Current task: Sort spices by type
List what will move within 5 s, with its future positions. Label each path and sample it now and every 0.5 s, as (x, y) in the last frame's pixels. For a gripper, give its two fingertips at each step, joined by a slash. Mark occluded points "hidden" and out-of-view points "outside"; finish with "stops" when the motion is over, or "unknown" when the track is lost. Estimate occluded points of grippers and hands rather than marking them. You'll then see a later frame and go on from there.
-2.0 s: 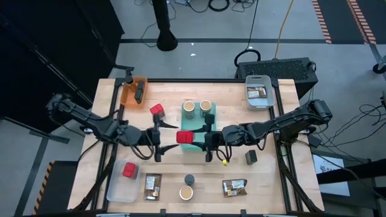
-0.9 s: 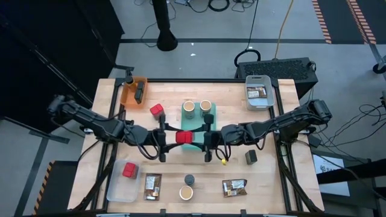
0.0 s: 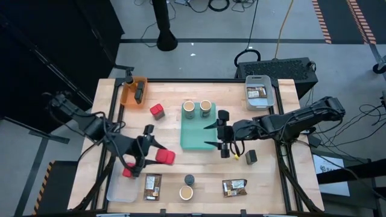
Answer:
red-lidded spice jar: (165, 157) (136, 179) (128, 182) (129, 182) (130, 182) (132, 178) (134, 177) (137, 186) (147, 177) (149, 175) (153, 171)
robot's left gripper: (167, 150)/(164, 162) (137, 173)/(137, 182) (128, 178)/(126, 189) (123, 181)/(121, 193) (125, 181)/(124, 192) (137, 172)/(135, 183) (133, 177)/(128, 188) (142, 175)/(139, 186) (146, 171)/(145, 183) (148, 171)/(147, 185) (147, 167)/(147, 183)
robot's right gripper: (204, 142)/(204, 129) (201, 142)/(201, 130) (196, 152)/(196, 139) (195, 160)/(193, 146) (193, 161)/(192, 147) (187, 155)/(189, 142) (164, 169)/(166, 155) (161, 181)/(163, 167) (158, 182)/(159, 168) (156, 175)/(157, 164) (156, 173)/(157, 164)

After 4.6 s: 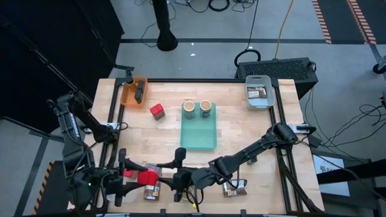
red-lidded spice jar: (149, 175) (154, 170) (159, 164) (160, 163) (161, 163) (134, 180) (126, 185) (122, 186) (122, 186) (125, 189) (125, 190)
robot's left gripper: (148, 172)/(147, 185) (147, 166)/(147, 183) (154, 159)/(152, 176) (159, 155)/(157, 171) (161, 157)/(159, 168) (136, 176)/(133, 187) (125, 180)/(123, 191) (121, 181)/(119, 192) (122, 183)/(120, 193) (127, 186)/(125, 196) (127, 185)/(124, 199)
robot's right gripper: (156, 174)/(157, 165) (157, 173)/(158, 164) (166, 167)/(167, 159) (168, 163)/(169, 155) (168, 164)/(169, 156) (168, 175)/(169, 157) stops

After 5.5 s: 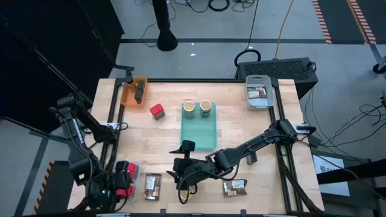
brown spice packet: (153, 186) (153, 186) (153, 186) (153, 186) (155, 184) (160, 180) (160, 180) (159, 181) (161, 177) (173, 171) (182, 165)
robot's left gripper: (133, 184)/(129, 199) (139, 161)/(137, 175) (147, 182)/(144, 196) (153, 191)/(150, 204) (155, 189)/(154, 196) (156, 191)/(155, 193) (150, 182)/(150, 183) (153, 186)/(152, 187) (154, 183)/(153, 184) (167, 179)/(167, 180) (178, 170)/(177, 171)
robot's right gripper: (167, 171)/(170, 153) (163, 183)/(167, 166) (180, 181)/(185, 164) (205, 166)/(213, 151) (205, 166)/(213, 150) (204, 152)/(211, 136) (208, 139)/(212, 122) (188, 161)/(183, 144) (191, 152)/(190, 135) (192, 164)/(188, 147) (194, 169)/(187, 155)

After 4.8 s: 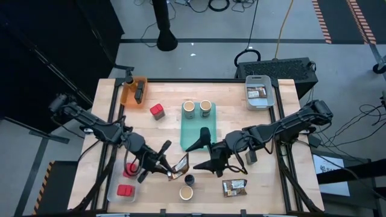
brown spice packet: (179, 168) (185, 162) (187, 159) (204, 125) (220, 91) hidden (254, 91) (255, 92) (255, 92) (256, 93) hidden
robot's left gripper: (174, 175)/(173, 176) (180, 166)/(179, 167) (180, 165)/(179, 167) (181, 154)/(177, 162) (175, 124)/(176, 137) stops
robot's right gripper: (193, 167)/(186, 152) (193, 166)/(189, 157) (190, 153)/(190, 153) (195, 145)/(195, 145) (227, 93)/(227, 93) (259, 87)/(259, 87) (254, 87)/(254, 87) (255, 86)/(259, 84) (256, 88)/(262, 86) (255, 88)/(260, 86) (249, 119)/(254, 116)

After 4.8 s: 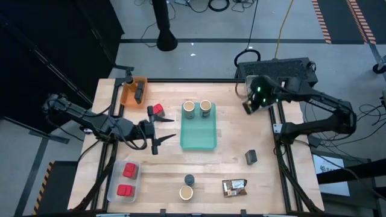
black rectangular spice tin: (251, 157) (251, 157) (251, 157) (251, 157) (247, 154) (242, 150) (231, 145) (196, 132) (188, 130) (186, 130) (182, 141)
robot's left gripper: (175, 121)/(176, 134) (174, 122)/(176, 135) (174, 122)/(175, 135) (174, 123)/(175, 135) (174, 122)/(175, 135) (174, 122)/(175, 135) (179, 134)/(178, 147) (187, 131)/(187, 144) (188, 124)/(189, 137) (189, 128)/(189, 134) (188, 133)/(188, 139)
robot's right gripper: (247, 105)/(252, 102) (254, 141)/(259, 138) (259, 151)/(266, 147) (249, 158)/(259, 153) (247, 159)/(256, 156) (248, 158)/(252, 157) (234, 142)/(237, 139) (201, 135)/(202, 130) (193, 133)/(192, 129) (192, 135)/(191, 125) (205, 129)/(205, 117)

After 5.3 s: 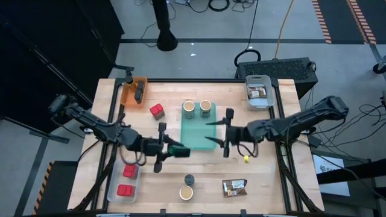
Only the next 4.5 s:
black rectangular spice tin: (179, 151) (174, 149) (174, 147) (175, 143) (182, 138) (190, 135) (189, 136) (189, 135) (175, 116) (156, 95)
robot's left gripper: (184, 146)/(183, 153) (178, 146)/(178, 153) (179, 143)/(179, 150) (180, 139)/(180, 147) (176, 129)/(179, 145) (177, 128)/(178, 144) (186, 131)/(186, 146) (187, 131)/(187, 139) (184, 123)/(186, 130) (147, 88)/(153, 90)
robot's right gripper: (205, 136)/(206, 125) (194, 147)/(195, 135) (179, 151)/(179, 138) (178, 145)/(178, 141) (185, 139)/(186, 135) (193, 137)/(194, 133) (193, 137)/(193, 134) (193, 137)/(193, 133) (193, 137)/(195, 128) (202, 128)/(205, 119)

